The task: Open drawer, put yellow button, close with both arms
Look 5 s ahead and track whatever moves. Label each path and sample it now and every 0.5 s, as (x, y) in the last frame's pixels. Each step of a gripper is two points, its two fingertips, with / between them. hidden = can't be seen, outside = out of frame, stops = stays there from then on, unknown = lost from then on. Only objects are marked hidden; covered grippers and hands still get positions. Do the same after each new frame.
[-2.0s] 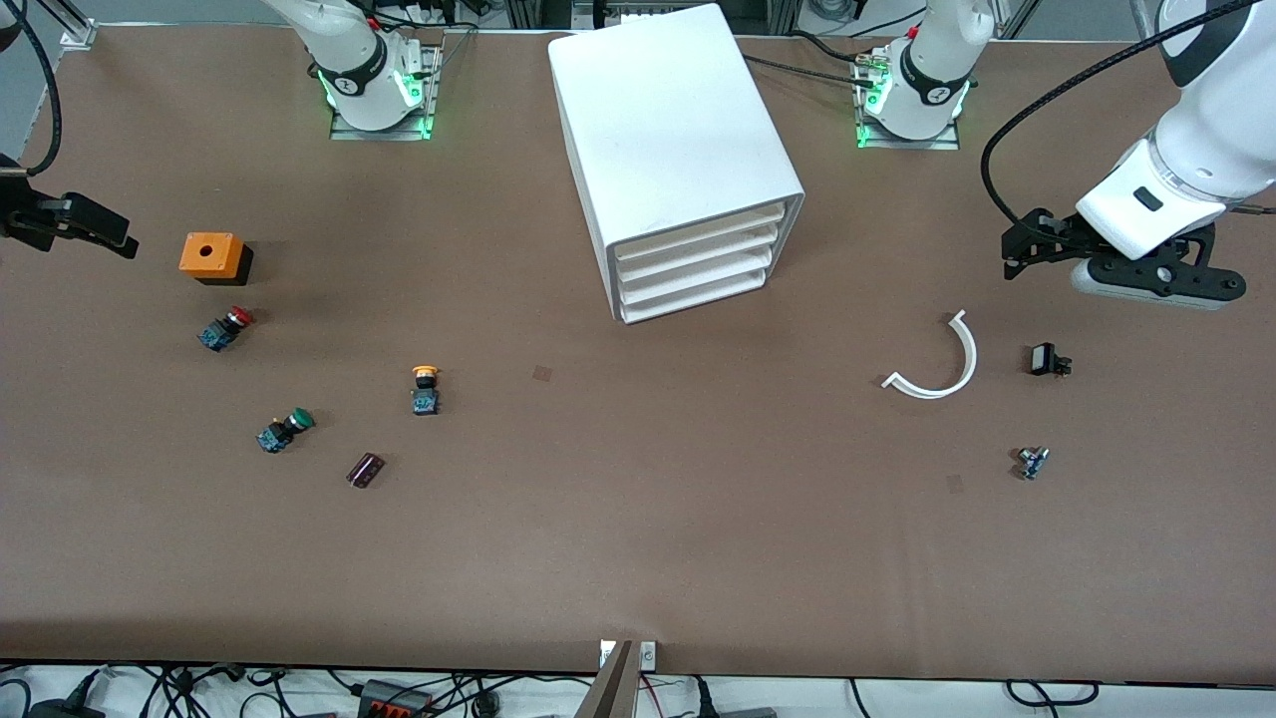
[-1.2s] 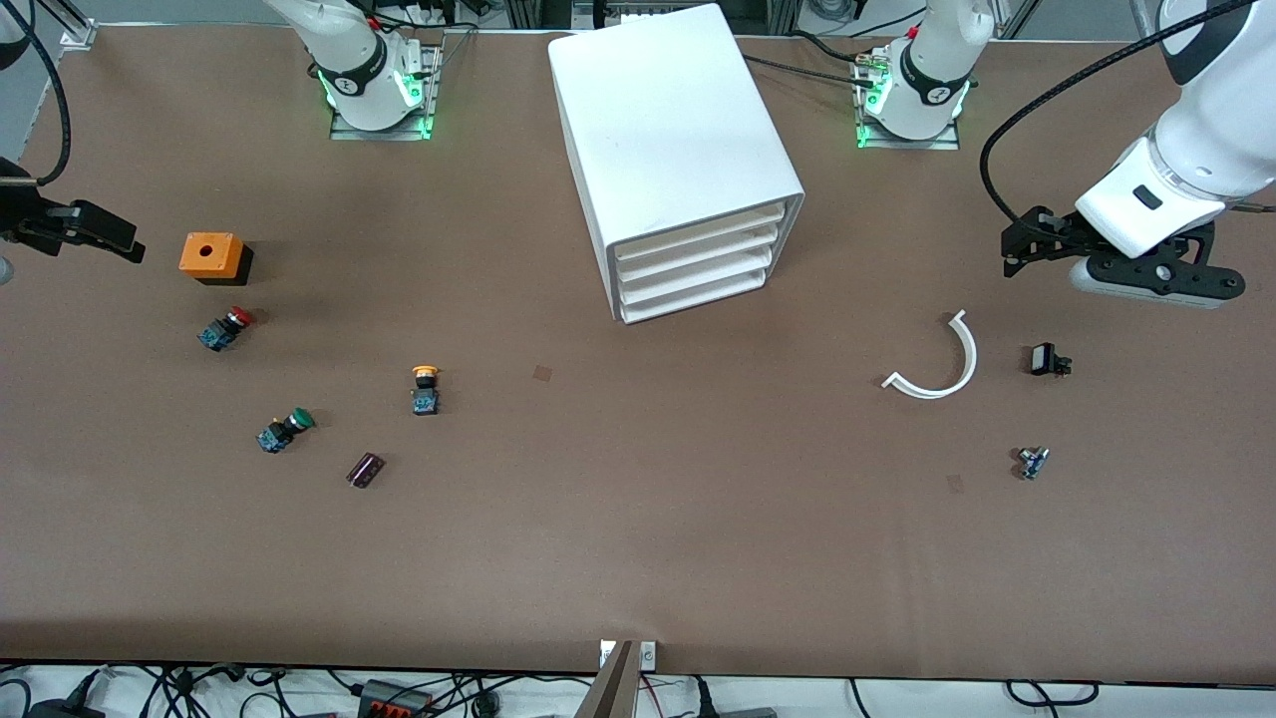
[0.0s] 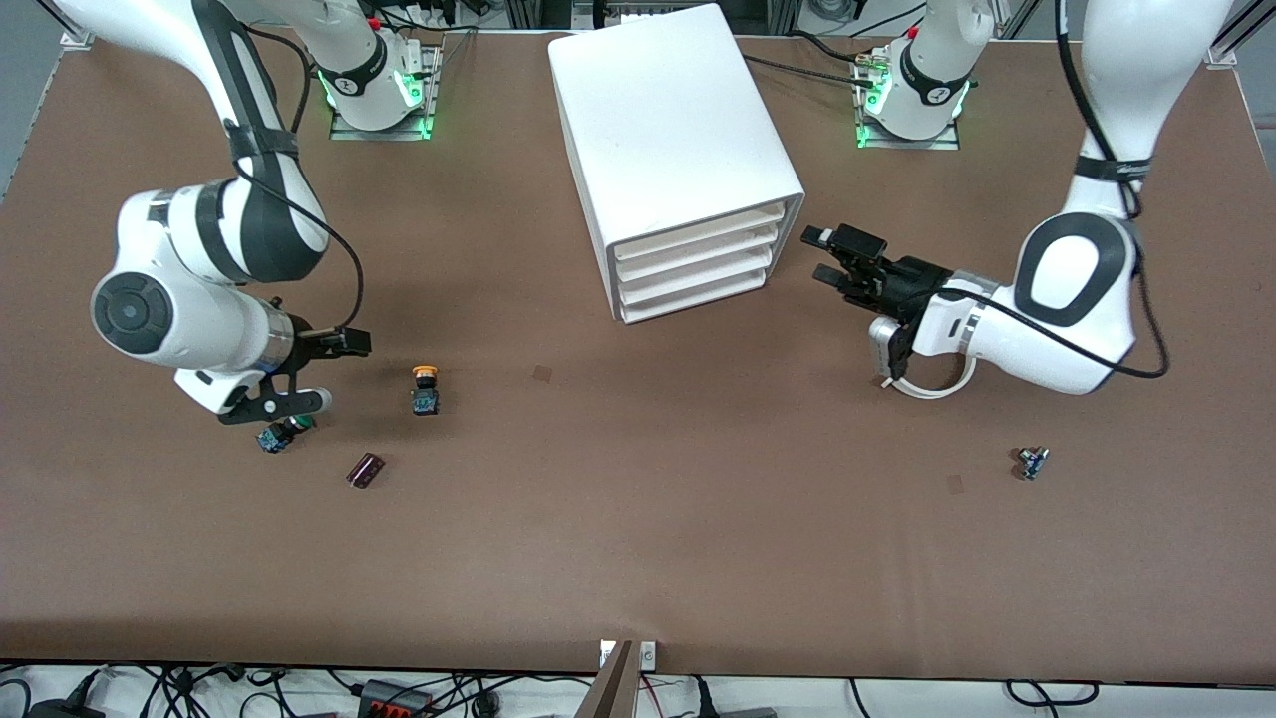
yellow push button: (425, 389) (425, 389) (425, 389) (425, 389) (423, 390) (421, 393) hidden hidden (614, 309) (658, 302) (695, 295)
white drawer: (690, 172) (690, 172) (690, 172) (691, 176) (704, 213) (724, 269) stops
robot's left gripper: (803, 234)/(812, 269) (749, 219)/(742, 253) (729, 221)/(725, 242) (721, 222)/(720, 227) (744, 258)/(744, 263) (770, 314)/(769, 319) (793, 313)/(792, 334) (836, 298)/(856, 316) (915, 320)/(970, 327) (960, 353)/(1022, 358) (954, 360)/(1016, 357)
robot's right gripper: (301, 358)/(360, 350) (353, 384)/(407, 375) (380, 400)/(433, 392) (389, 400)/(441, 392) (402, 396)/(436, 391) (407, 400)/(429, 396) (377, 417)/(403, 412) (427, 396)/(456, 386) (548, 341)/(577, 328) (646, 308)/(673, 296) (677, 297)/(702, 285)

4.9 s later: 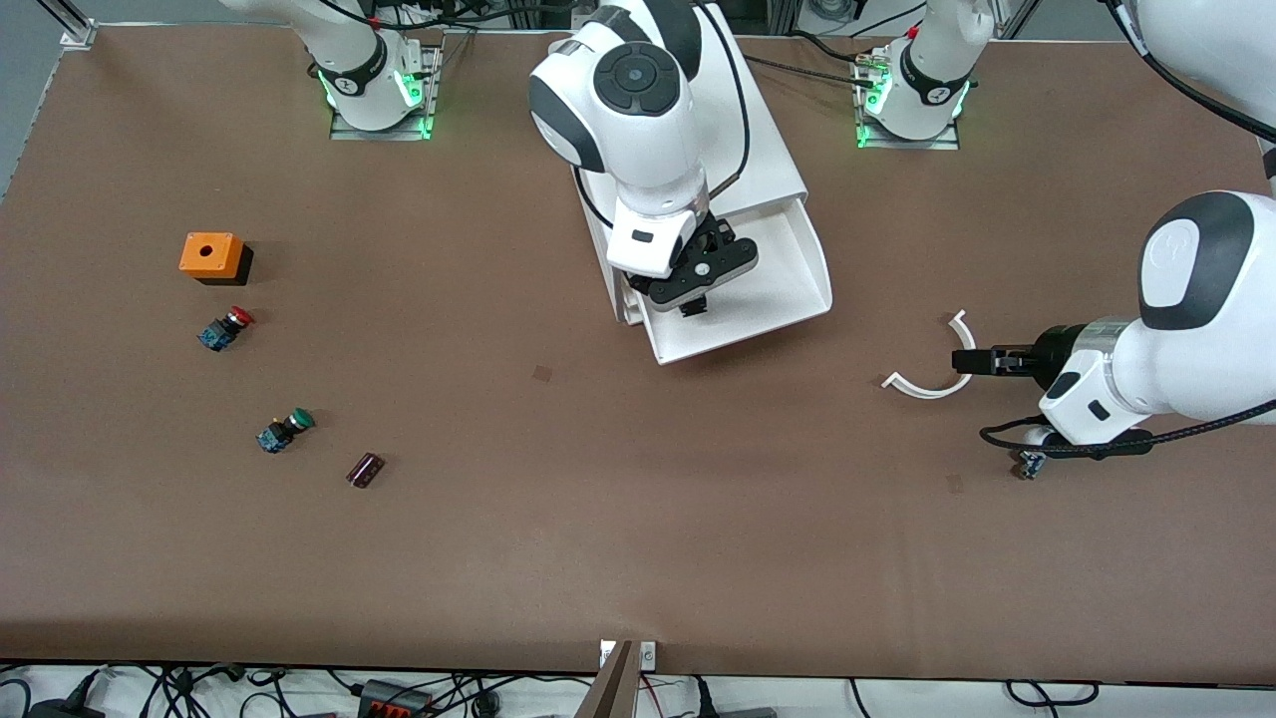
yellow push button: (692, 295) (708, 295) (718, 289) (721, 289) (720, 285) (720, 285) (720, 285) hidden hidden hidden hidden
white drawer: (724, 269) (724, 269) (724, 269) (724, 269) (724, 269) (724, 269) (718, 254) (695, 186) (690, 172) stops
robot's left gripper: (955, 359)/(1018, 358) (950, 361)/(1013, 354) (950, 362)/(1012, 354) (945, 363)/(1008, 355) (874, 380)/(938, 367) (765, 378)/(822, 359) (732, 356)/(787, 337) (702, 293)/(758, 279) (685, 259)/(741, 248) (708, 284)/(768, 272) (855, 329)/(928, 333)
robot's right gripper: (674, 299)/(699, 287) (689, 303)/(714, 291) (701, 294)/(730, 279) (681, 294)/(742, 270) (526, 341)/(598, 332) (362, 395)/(432, 403) (223, 417)/(292, 431) (112, 375)/(179, 394) outside/(77, 334) outside/(74, 295) (25, 260)/(106, 268)

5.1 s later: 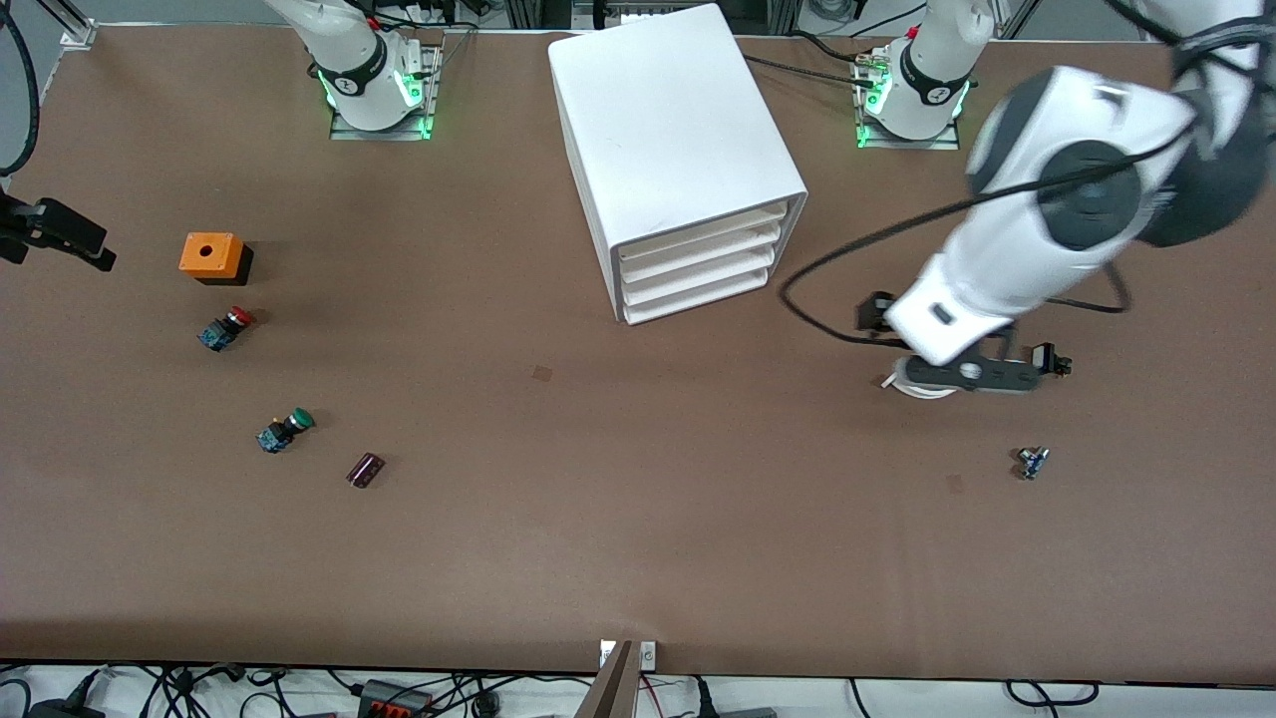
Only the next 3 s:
robot's left gripper: (874, 331)/(948, 336) (1033, 326)/(1114, 336) (1045, 289)/(1124, 299) (1054, 249)/(1134, 258) (1050, 249)/(1130, 259) (1048, 256)/(1127, 266) (1039, 265)/(1117, 275)
robot's right gripper: (27, 257)/(108, 265) (33, 237)/(114, 244) (33, 238)/(114, 245) (33, 238)/(114, 245) (38, 239)/(118, 245) (42, 239)/(122, 246) (50, 240)/(129, 246)

